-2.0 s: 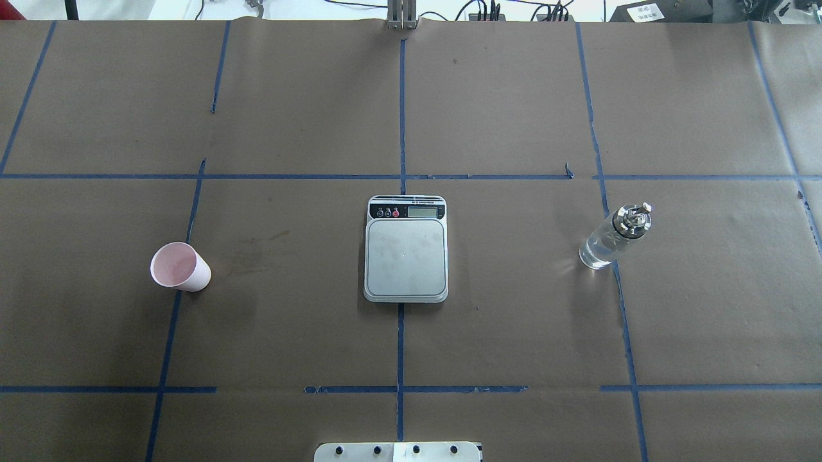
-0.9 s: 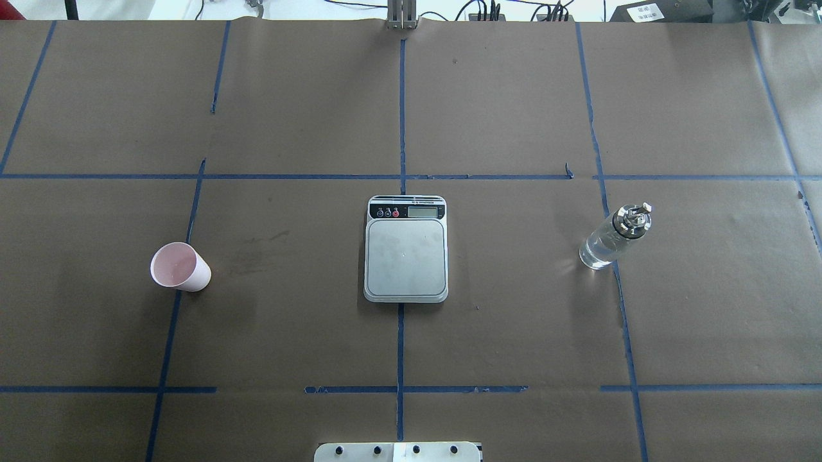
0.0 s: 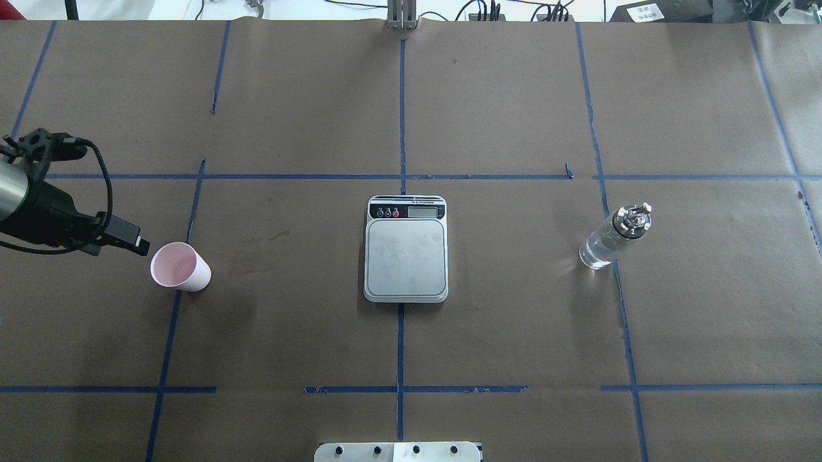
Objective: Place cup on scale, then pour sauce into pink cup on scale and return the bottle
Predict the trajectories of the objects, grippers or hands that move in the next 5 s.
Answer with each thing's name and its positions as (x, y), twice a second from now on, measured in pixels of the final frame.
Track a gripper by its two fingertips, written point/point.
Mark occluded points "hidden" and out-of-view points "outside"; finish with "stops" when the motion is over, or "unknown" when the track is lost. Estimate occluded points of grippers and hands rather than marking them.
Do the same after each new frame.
pink cup: (181, 267) (181, 267) (181, 267) (182, 268) (182, 268) (261, 224) (371, 225) (407, 236) (415, 246) stops
robot's left gripper: (99, 247)/(143, 248) (109, 260)/(155, 259) (120, 264)/(166, 263) (141, 275)/(173, 275) (163, 279)/(165, 279) (239, 233)/(240, 232) (358, 235)/(360, 235) (392, 248)/(394, 248) (394, 254)/(396, 253) (392, 255)/(397, 254) (382, 245)/(399, 240)
robot's right gripper: outside (809, 204)/outside (795, 212)/outside (795, 216)/outside (796, 217)/outside (788, 212)/outside (746, 224)/(779, 219) (713, 227)/(746, 224) (690, 231)/(723, 230) (672, 228)/(707, 229) (642, 240)/(680, 242)

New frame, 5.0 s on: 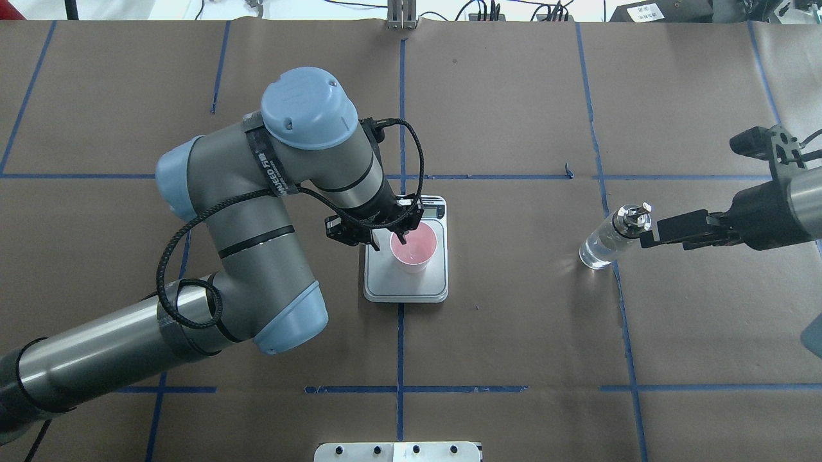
robot's left gripper: (382, 245)/(399, 240) (368, 219)/(396, 211) (361, 213)/(390, 205) (352, 201)/(381, 192) (349, 194)/(377, 185) stops
robot's right gripper: (642, 240)/(680, 242) (608, 270)/(652, 268) (607, 288)/(656, 281) (612, 267)/(665, 261) (605, 258)/(658, 253) (588, 259)/(637, 254) (582, 257)/(630, 253) (585, 256)/(633, 252) (590, 243)/(639, 239) (586, 237)/(635, 233) (583, 233)/(631, 230)

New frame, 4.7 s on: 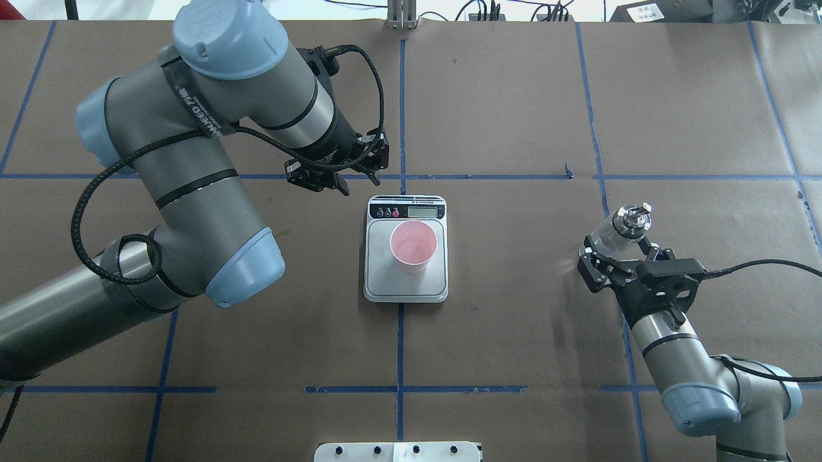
clear glass bottle with metal spout: (614, 236) (607, 234) (600, 232) (589, 229) (556, 222) (527, 214) (505, 208) (505, 209) (509, 212) (511, 209) (515, 204)
robot's left gripper: (348, 190)/(376, 181) (348, 190)/(376, 181) (348, 190)/(376, 181) (346, 187)/(375, 178) (333, 173)/(360, 163) (298, 149)/(326, 139) (271, 134)/(298, 125) (262, 137)/(289, 128) (264, 142)/(292, 133) (267, 148)/(294, 139) (267, 152)/(295, 142)
robot's right gripper: (584, 235)/(633, 232) (584, 231)/(631, 228) (579, 220)/(612, 218) (558, 218)/(589, 216) (525, 215)/(559, 208) (495, 206)/(530, 195) (489, 201)/(517, 182) (498, 199)/(515, 176) (499, 205)/(510, 184) (505, 199)/(508, 179) (510, 194)/(508, 176)

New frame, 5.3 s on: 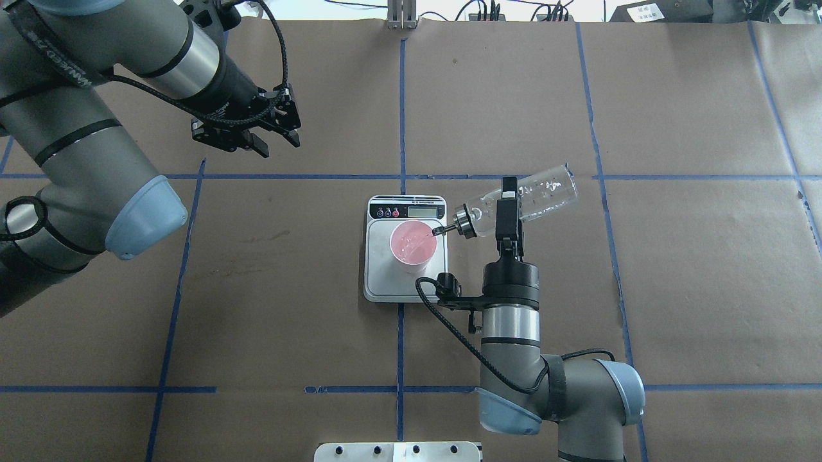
clear glass bottle with metal spout: (516, 203) (517, 202) (514, 204) (504, 215) (488, 223) (503, 213) (578, 210) (617, 218) (637, 222) (637, 222) (628, 225)
robot's left gripper: (269, 152)/(297, 143) (270, 152)/(298, 143) (272, 152)/(300, 142) (276, 155)/(305, 145) (277, 152)/(306, 142) (278, 151)/(307, 141) (281, 140)/(310, 130) (278, 137)/(309, 127) (196, 106)/(247, 90) (15, 66)/(75, 70) outside
robot's right gripper: (511, 192)/(508, 174) (513, 190)/(510, 172) (511, 190)/(511, 172) (499, 202)/(513, 183) (472, 213)/(504, 196) (486, 199)/(527, 193) (541, 198)/(580, 200) (593, 207)/(630, 209) (605, 207)/(641, 209) (605, 209)/(640, 211) (594, 211)/(629, 213)

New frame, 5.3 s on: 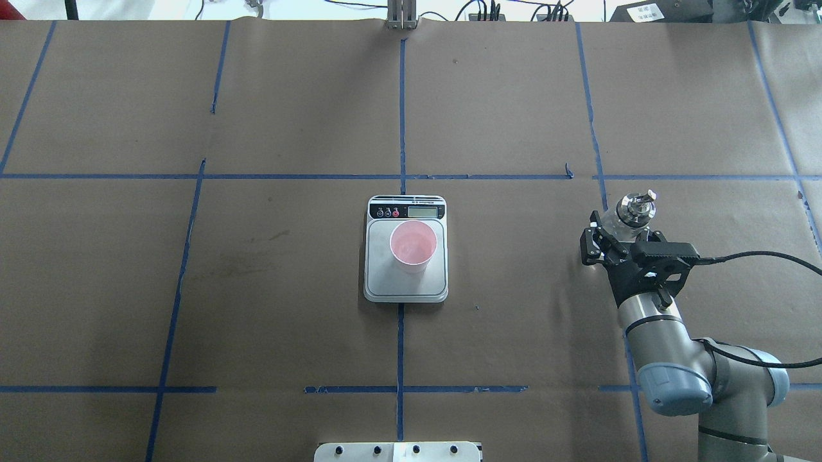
robot's right gripper: (593, 212)/(628, 213) (595, 212)/(629, 214) (589, 215)/(638, 218) (586, 234)/(636, 235) (616, 271)/(664, 267) (695, 275)/(739, 267) (739, 258)/(780, 249) (766, 168)/(808, 162) (788, 59)/outside outside outside

